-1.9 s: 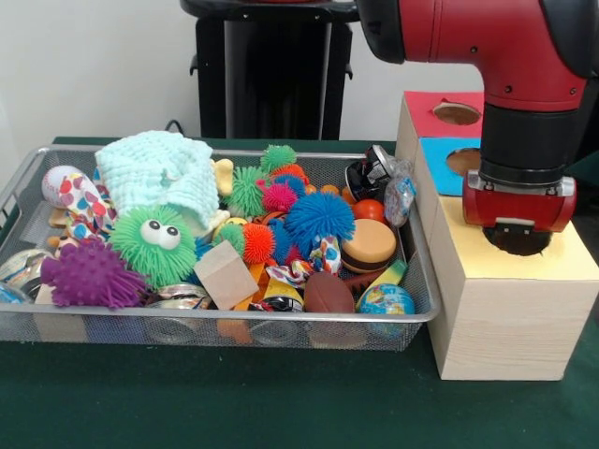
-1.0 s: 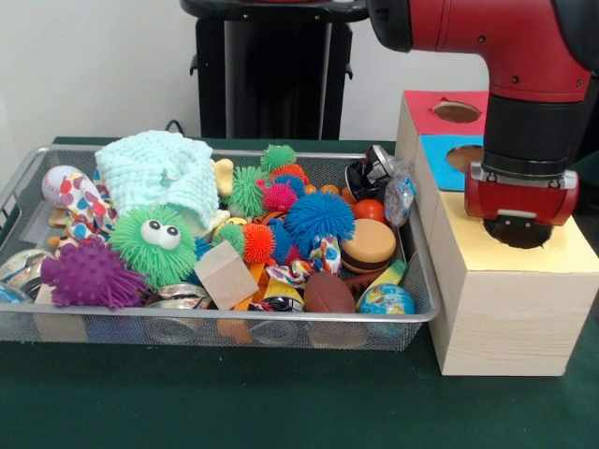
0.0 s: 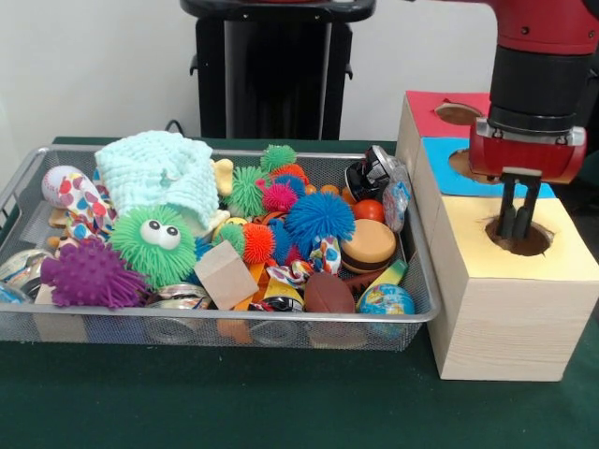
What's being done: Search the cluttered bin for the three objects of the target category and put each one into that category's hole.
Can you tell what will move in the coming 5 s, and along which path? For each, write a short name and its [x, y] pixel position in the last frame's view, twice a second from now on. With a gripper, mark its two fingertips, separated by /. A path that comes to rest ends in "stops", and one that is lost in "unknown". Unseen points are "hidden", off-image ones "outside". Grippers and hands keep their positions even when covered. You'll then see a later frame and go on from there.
gripper: [505, 235]/[505, 235] [506, 210]/[506, 210] [517, 122]/[517, 122] [505, 68]/[505, 68] [442, 65]/[442, 65] [386, 76]/[386, 76] [349, 103]/[349, 103] [342, 134]/[342, 134] [338, 156]/[338, 156] [335, 173]/[335, 173] [304, 200]/[304, 200]

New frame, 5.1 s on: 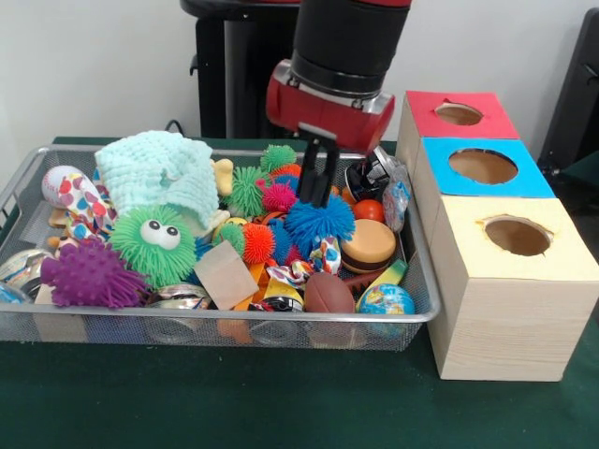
gripper: [303, 201]/[303, 201] [298, 219]/[298, 219] [321, 227]/[321, 227] [325, 228]/[325, 228] [332, 231]/[332, 231] [337, 232]/[337, 232] [319, 240]/[319, 240] [311, 255]/[276, 244] [331, 240]/[296, 230] [351, 225]/[317, 217] [359, 234]/[327, 227]

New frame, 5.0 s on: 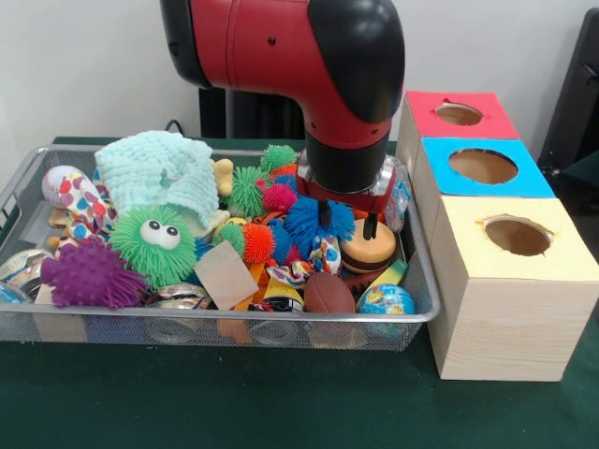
gripper: [359, 234]/[327, 227] [362, 249]/[330, 243] [359, 262]/[326, 256] [345, 251]/[311, 244] [311, 257]/[276, 248] [298, 268]/[264, 259] [303, 271]/[270, 263] [325, 266]/[292, 259] [349, 258]/[317, 253] [356, 262]/[324, 257] [353, 278]/[321, 273]

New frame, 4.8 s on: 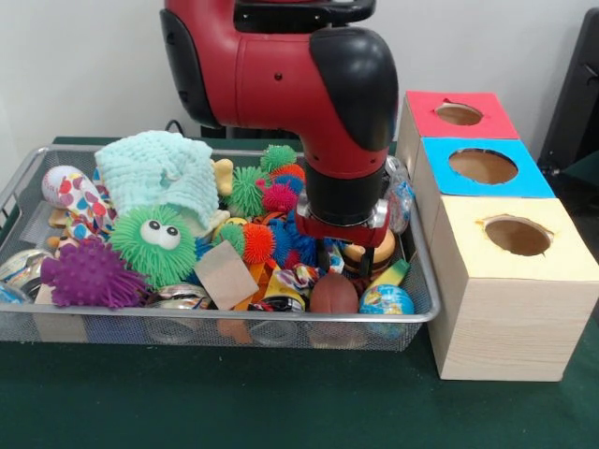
crumpled polka-dot wrapper: [312, 270] [309, 270] [306, 268] [303, 266] [323, 236] [349, 185] [366, 156] [386, 131] [426, 120] [461, 120] [473, 145]
gripper: [356, 272]/[324, 268] [341, 281]/[316, 278] [312, 281]/[312, 281] [315, 274]/[315, 274] [342, 232]/[342, 232] [366, 190]/[366, 190] [386, 160]/[386, 160] [395, 130]/[395, 130] [439, 120]/[439, 120] [473, 117]/[473, 117] [489, 138]/[489, 138]

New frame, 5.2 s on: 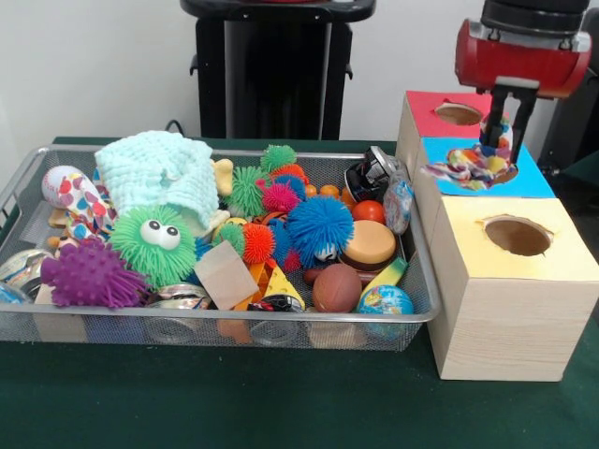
crumpled polka-dot wrapper: [477, 161] [492, 217] [506, 227] [514, 224] [512, 227] [509, 237] [507, 242] [508, 247] [507, 253] stops
gripper: [493, 171]/[493, 171] [508, 219]/[508, 219] [516, 237]/[516, 237] [518, 227]/[518, 227] [515, 235]/[515, 235] [505, 241]/[505, 241] [493, 258]/[493, 258] [492, 267]/[492, 267] [513, 283]/[486, 279] [513, 285]/[484, 280] [513, 273]/[483, 269]

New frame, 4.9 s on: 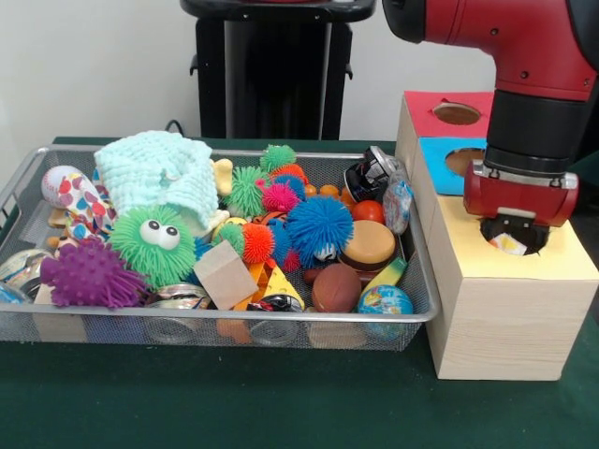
crumpled polka-dot wrapper: [508, 255] [508, 247] [507, 244] [507, 243] [506, 238] hidden hidden hidden hidden hidden hidden
gripper: [513, 280]/[484, 275] [515, 258]/[485, 253] [519, 245]/[488, 240] [520, 240]/[489, 235] [521, 225]/[489, 220] [495, 146]/[456, 138] [466, 106]/[425, 96] [389, 105]/[348, 94] [290, 132]/[251, 119] [232, 153]/[194, 141] [190, 163]/[151, 152]

